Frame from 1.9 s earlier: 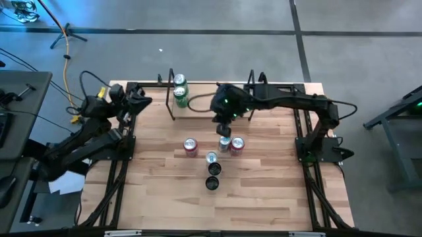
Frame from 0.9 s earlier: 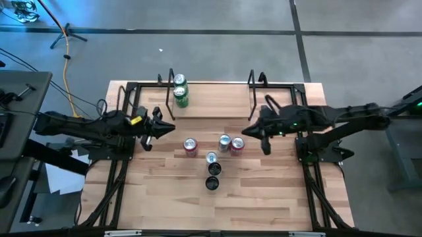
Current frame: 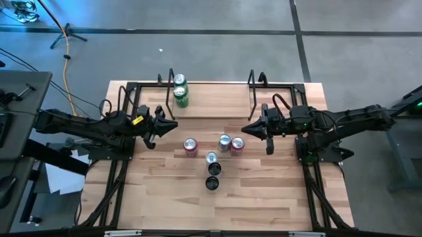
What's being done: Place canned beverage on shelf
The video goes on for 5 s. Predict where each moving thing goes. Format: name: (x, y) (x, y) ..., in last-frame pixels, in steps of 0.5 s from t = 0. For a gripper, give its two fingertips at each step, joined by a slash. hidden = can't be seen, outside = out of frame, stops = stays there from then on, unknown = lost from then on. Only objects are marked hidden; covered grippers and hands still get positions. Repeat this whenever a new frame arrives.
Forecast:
red soda can: (191, 147) (191, 147) (191, 147) (191, 147) (191, 147) (191, 147) (191, 147) (191, 147) (194, 139) (202, 106) (205, 89)
robot's left gripper: (178, 124)/(178, 124) (181, 119)/(179, 127) (188, 120)/(185, 137) (190, 129)/(191, 145) (192, 136)/(193, 151) (192, 138)/(192, 153) (191, 138)/(191, 153) (191, 139)/(191, 152) (187, 138)/(187, 148) (199, 88)/(203, 99) (201, 77)/(207, 85)

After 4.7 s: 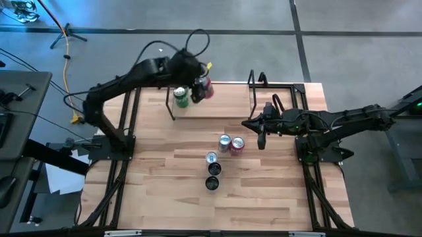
red soda can: (206, 88) (205, 90) (201, 95) (201, 95) (202, 96) (202, 96) (204, 98) (207, 99) stops
robot's left gripper: (199, 76)/(205, 85) (201, 80)/(207, 88) (198, 86)/(204, 93) (198, 86)/(205, 92) (197, 86)/(205, 92) (198, 85)/(204, 92) (206, 89)/(209, 97) stops

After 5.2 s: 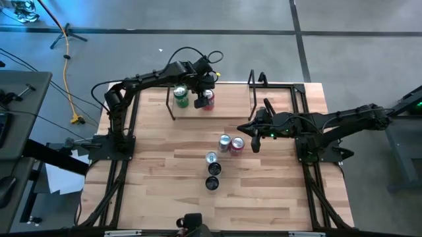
robot's left gripper: (205, 90)/(207, 102) (204, 84)/(206, 99) (202, 90)/(202, 105) (185, 112)/(185, 124) (179, 117)/(177, 126) (180, 116)/(180, 125) (184, 114)/(185, 129) (185, 111)/(186, 114) (167, 100)/(167, 100) (147, 99)/(147, 99) (147, 98)/(147, 98)
robot's right gripper: (237, 128)/(237, 128) (237, 128)/(237, 128) (237, 122)/(237, 122) (223, 123)/(223, 123) (219, 127)/(219, 127) (218, 127)/(218, 127) (218, 126)/(218, 126) (219, 118)/(219, 118) (215, 111)/(215, 111) (213, 106)/(213, 106) (215, 102)/(215, 102)

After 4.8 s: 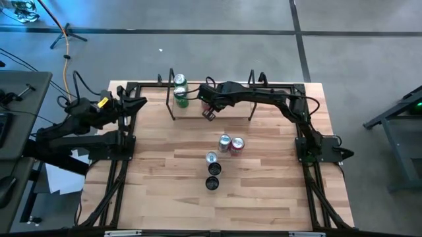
red soda can: (208, 99) (203, 98) (199, 95) (195, 92) (193, 89) stops
robot's right gripper: (216, 105)/(216, 105) (211, 99)/(211, 99) (203, 96)/(203, 96) (199, 94)/(199, 94) (202, 88)/(202, 88) (198, 96)/(198, 96) (193, 90)/(193, 90) (191, 85)/(191, 85) (187, 86)/(187, 86) (203, 103)/(203, 103) (213, 119)/(213, 119)

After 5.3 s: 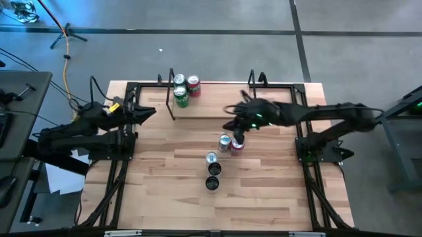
robot's left gripper: (156, 109)/(156, 109) (165, 110)/(165, 110) (171, 112)/(171, 112) stops
robot's right gripper: (223, 126)/(223, 126) (233, 130)/(233, 130) (233, 128)/(233, 128) (233, 128)/(233, 128) (233, 123)/(233, 123) (233, 123)/(233, 123) (233, 123)/(233, 123) (233, 123)/(233, 123) (233, 123)/(233, 123) (233, 119)/(237, 111) (232, 120)/(239, 106)

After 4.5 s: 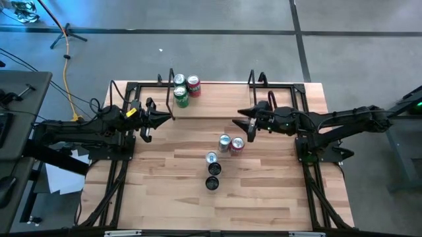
red soda can: (237, 146) (237, 146) (237, 146) (237, 146) (237, 146) (241, 146) (249, 144) (246, 132) (231, 119) (229, 119) (226, 120)
robot's right gripper: (233, 119)/(237, 111) (232, 120)/(239, 106) (231, 139)/(235, 124) (236, 149)/(240, 134) (235, 151)/(238, 136) (236, 150)/(239, 139) (253, 149)/(256, 137) (244, 132)/(249, 122) (228, 124)/(233, 113) stops

